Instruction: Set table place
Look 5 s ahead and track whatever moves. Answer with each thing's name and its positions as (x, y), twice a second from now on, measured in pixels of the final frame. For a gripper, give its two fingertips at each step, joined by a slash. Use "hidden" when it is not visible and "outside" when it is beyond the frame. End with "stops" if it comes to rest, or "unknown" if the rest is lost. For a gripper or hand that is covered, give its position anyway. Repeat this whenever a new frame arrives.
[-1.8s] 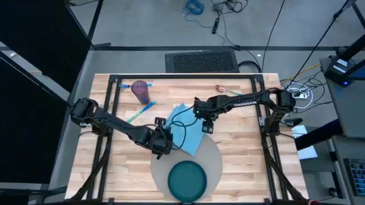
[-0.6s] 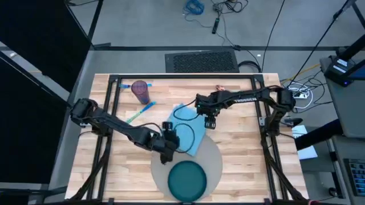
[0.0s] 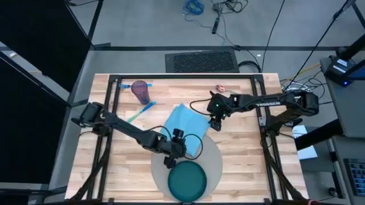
light blue cloth napkin: (185, 129) (185, 129) (185, 129) (185, 128) (184, 127) (183, 123) (181, 121) (178, 120) (177, 120) (175, 119) (180, 117)
left gripper: (176, 157)/(180, 144) (175, 158)/(180, 147) (174, 159)/(179, 148) (174, 157)/(178, 150) (175, 153)/(176, 150) (174, 148)/(174, 145) (172, 142)/(171, 140) (170, 140)/(169, 138) (170, 140)/(168, 138) (169, 140)/(167, 136) (168, 141)/(162, 133)
right gripper: (209, 121)/(209, 118) (209, 121)/(209, 118) (209, 121)/(209, 118) (209, 121)/(208, 118) (206, 123)/(206, 119) (206, 128)/(205, 124) (204, 132)/(203, 128) (201, 134)/(200, 131) (200, 133)/(199, 129) (198, 127)/(197, 122) (200, 116)/(198, 113)

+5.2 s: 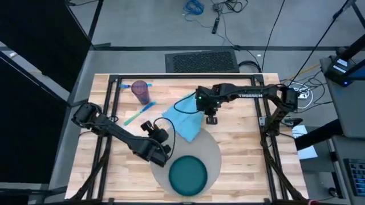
light blue cloth napkin: (184, 116) (184, 118) (184, 118) (184, 118) (184, 118) (184, 118) (184, 117) (183, 114) (181, 110) (179, 101) (180, 94)
left gripper: (168, 142)/(160, 132) (180, 150)/(175, 138) (182, 145)/(177, 134) (183, 146)/(178, 135) (182, 144)/(179, 136) (182, 143)/(180, 139) (181, 140)/(180, 138) (177, 135)/(176, 133) (175, 128)/(173, 126) (170, 113)/(169, 111) (165, 106)/(164, 104)
right gripper: (201, 112)/(200, 109) (200, 114)/(199, 112) (201, 114)/(200, 112) (201, 114)/(200, 112) (201, 114)/(200, 112) (201, 114)/(200, 112) (202, 114)/(201, 112) (202, 110)/(201, 108) (197, 103)/(197, 100) (196, 89)/(195, 86) (198, 84)/(198, 82)

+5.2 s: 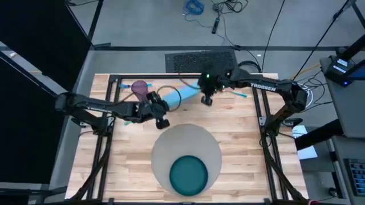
light blue cloth napkin: (181, 95) (182, 116) (185, 109) (186, 104) (187, 104) (189, 104) (191, 104) (194, 103) stops
left gripper: (167, 106)/(165, 104) (166, 130)/(165, 128) (168, 117)/(167, 115) (169, 107)/(169, 105) (170, 105)/(170, 102) (172, 106)/(171, 102) (173, 107)/(171, 102) (175, 109)/(172, 102) (176, 110)/(173, 102) (179, 110)/(176, 101) (181, 110)/(178, 100)
right gripper: (200, 88)/(200, 86) (201, 113)/(200, 110) (200, 103)/(200, 101) (200, 98)/(200, 95) (201, 99)/(201, 97) (202, 100)/(202, 98) (204, 99)/(204, 97) stops

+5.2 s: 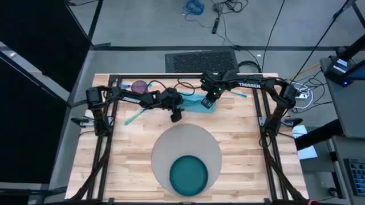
light blue cloth napkin: (195, 102) (196, 102) (196, 101) (196, 101) (197, 101) (196, 101) (196, 101) (192, 105) (191, 106) (191, 109) (190, 110)
left gripper: (182, 110)/(179, 99) (181, 108)/(178, 97) (181, 106)/(177, 95) (180, 106)/(177, 95) (184, 101)/(181, 96) (184, 103)/(181, 97) (183, 108)/(180, 100) (182, 109)/(179, 102) (180, 111)/(178, 104) stops
right gripper: (206, 97)/(206, 95) (206, 97)/(206, 95) (206, 96)/(206, 94) (206, 95)/(206, 93) (205, 95)/(205, 93) (204, 98)/(204, 96) (202, 101)/(202, 98) (195, 104)/(195, 100) (200, 102)/(200, 98) (199, 105)/(199, 101) (198, 105)/(198, 99)

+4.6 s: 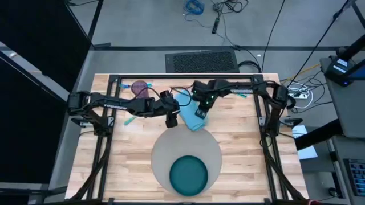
light blue cloth napkin: (190, 110) (190, 110) (190, 110) (186, 108) (185, 106) (183, 107) (178, 109) (170, 115) stops
left gripper: (180, 112)/(177, 105) (180, 112)/(177, 105) (180, 113)/(177, 106) (180, 113)/(177, 106) (182, 114)/(179, 106) (185, 112)/(182, 105) (179, 115)/(178, 112) (174, 121)/(173, 115) (177, 122)/(174, 112) (179, 124)/(174, 113) (181, 125)/(176, 115)
right gripper: (198, 106)/(198, 102) (198, 104)/(198, 98) (195, 106)/(194, 100) (184, 109)/(184, 104) (194, 97)/(196, 88) (208, 81)/(217, 64) (210, 83)/(218, 66) (210, 83)/(218, 67) (211, 84)/(218, 68) (211, 86)/(217, 69) (210, 87)/(215, 71)

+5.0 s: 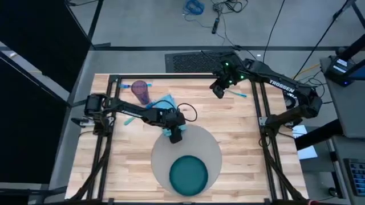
right gripper: (210, 87)/(214, 71) (209, 87)/(214, 71) (209, 87)/(214, 71) (202, 100)/(205, 85) (190, 120)/(190, 107) (186, 125)/(184, 114) (184, 124)/(183, 116) (184, 125)/(182, 118) (185, 127)/(182, 120) (184, 128)/(182, 122) (184, 124)/(182, 119)

